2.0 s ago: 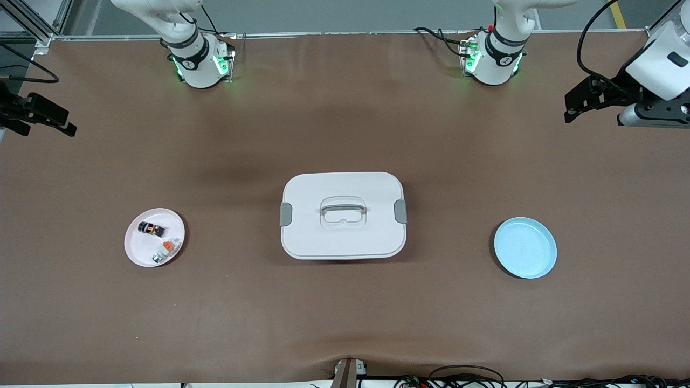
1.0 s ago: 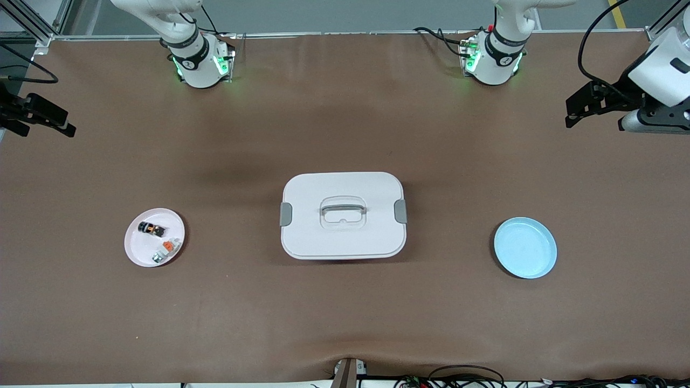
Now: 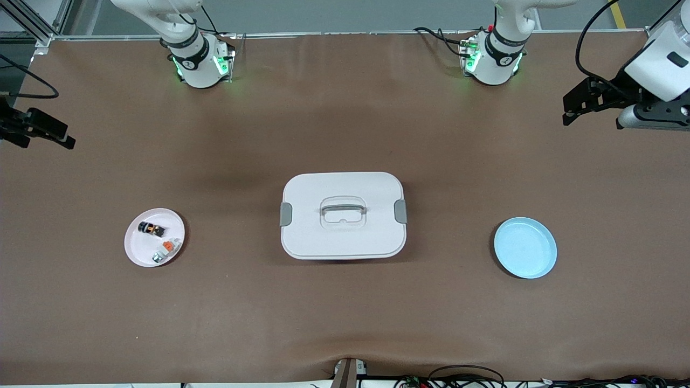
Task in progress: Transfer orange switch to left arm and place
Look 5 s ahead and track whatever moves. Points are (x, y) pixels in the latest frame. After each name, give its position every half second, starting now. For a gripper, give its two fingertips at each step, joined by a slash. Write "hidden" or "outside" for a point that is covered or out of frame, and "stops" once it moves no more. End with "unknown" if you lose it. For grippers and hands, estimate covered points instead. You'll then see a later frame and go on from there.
robot's left gripper: (567, 120)/(618, 122) (569, 123)/(619, 125) (573, 125)/(626, 127) (580, 124)/(633, 125) (578, 127)/(631, 129) (568, 152)/(619, 154) (567, 152)/(618, 154) (573, 153)/(624, 155) stops
robot's right gripper: (31, 144)/(73, 146) (47, 167)/(86, 168) (59, 194)/(97, 197) (80, 202)/(112, 210) (90, 218)/(118, 228) (103, 227)/(130, 236) (116, 226)/(142, 235) (124, 226)/(149, 235) (128, 227)/(153, 235) stops

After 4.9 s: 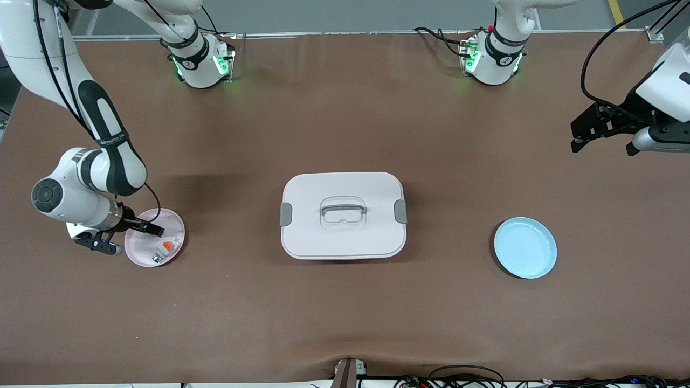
black and orange switch: (151, 228) (151, 228) (151, 228) (151, 228) (151, 228) (156, 223) (164, 215) (195, 200) (241, 183) (302, 184) (340, 186)
robot's left gripper: (575, 148)/(628, 150) (573, 148)/(625, 150) (573, 148)/(625, 150) (573, 148)/(625, 150) (573, 148)/(625, 150) (573, 148)/(625, 150) (573, 148)/(625, 150) (573, 148)/(626, 150) (573, 148)/(626, 150) (573, 148)/(626, 150) (554, 137)/(601, 142)
robot's right gripper: (132, 223)/(157, 231) (133, 223)/(158, 231) (134, 223)/(158, 231) (135, 222)/(159, 230) (140, 224)/(158, 230) (149, 219)/(166, 226) (150, 207)/(167, 215) (183, 184)/(200, 198) (234, 166)/(250, 184) (294, 163)/(310, 183) (335, 165)/(350, 186)

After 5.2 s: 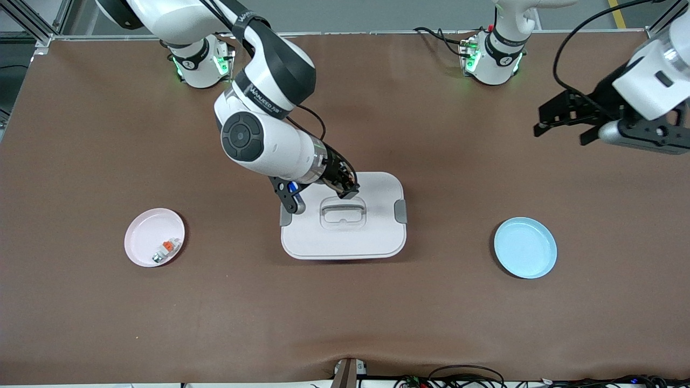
black and orange switch: (351, 186) (363, 184) (375, 181) (383, 179) (387, 176) stops
robot's left gripper: (537, 133)/(581, 139) (466, 144)/(505, 151) (425, 151)/(458, 154) (414, 153)/(441, 152) (399, 147)/(422, 150) (393, 151)/(412, 156) (392, 162)/(408, 166) (390, 163)/(405, 167) (378, 167)/(392, 171) (378, 170)/(386, 172) (378, 170)/(386, 172)
robot's right gripper: (341, 164)/(356, 186) (362, 160)/(375, 182) (372, 160)/(385, 183) (377, 157)/(389, 180) (380, 155)/(392, 179) (382, 156)/(393, 180) (383, 157)/(394, 181) stops

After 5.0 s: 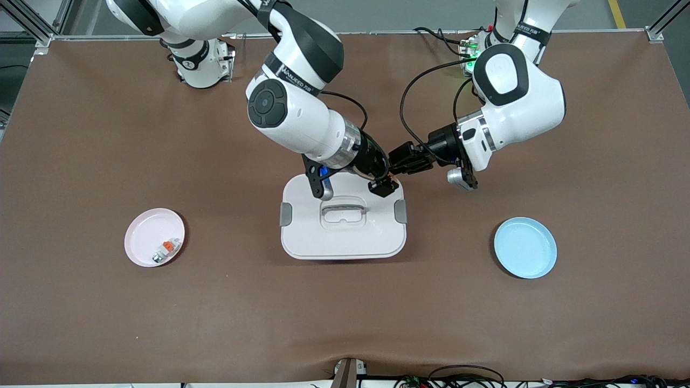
black and orange switch: (389, 175) (403, 177) (452, 183) (508, 190) (526, 201) (531, 213) (532, 224) (529, 234) (526, 243) stops
robot's left gripper: (378, 170)/(386, 173) (390, 173)/(399, 175) (445, 172)/(456, 174) (509, 179)/(521, 179) (527, 190)/(539, 189) (530, 201)/(542, 200) (530, 212)/(542, 211) (531, 222)/(543, 221) (524, 232)/(537, 232) (524, 234)/(542, 234) (532, 237)/(563, 237)
robot's right gripper: (383, 159)/(395, 186) (382, 156)/(396, 188) (360, 159)/(382, 185) (302, 170)/(333, 187) (230, 179)/(267, 187) (177, 187)/(217, 189) (124, 196)/(163, 199) (75, 199)/(113, 205) (42, 197)/(81, 201) (33, 191)/(74, 195) (14, 171)/(58, 175)

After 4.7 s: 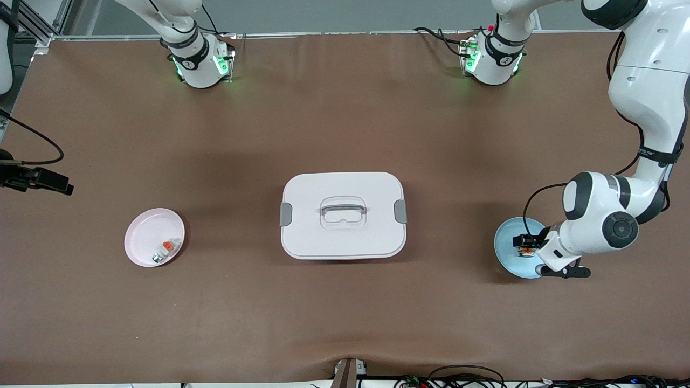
robot's left gripper: (524, 236)/(548, 236) (542, 236)/(575, 236) (574, 223)/(617, 222) (591, 191)/(642, 189) (590, 161)/(645, 158) (589, 153)/(643, 150) (589, 137)/(645, 134) (575, 119)/(628, 117) (562, 125)/(611, 124) (581, 121)/(630, 122) (571, 120)/(621, 122)
robot's right gripper: (27, 187)/(69, 190) (12, 167)/(57, 171) (14, 167)/(58, 171) (11, 163)/(56, 165) (22, 156)/(68, 156) (23, 154)/(68, 154) (21, 154)/(67, 154) (18, 151)/(63, 153) (9, 143)/(55, 146) (1, 137)/(46, 141) (2, 137)/(47, 141)

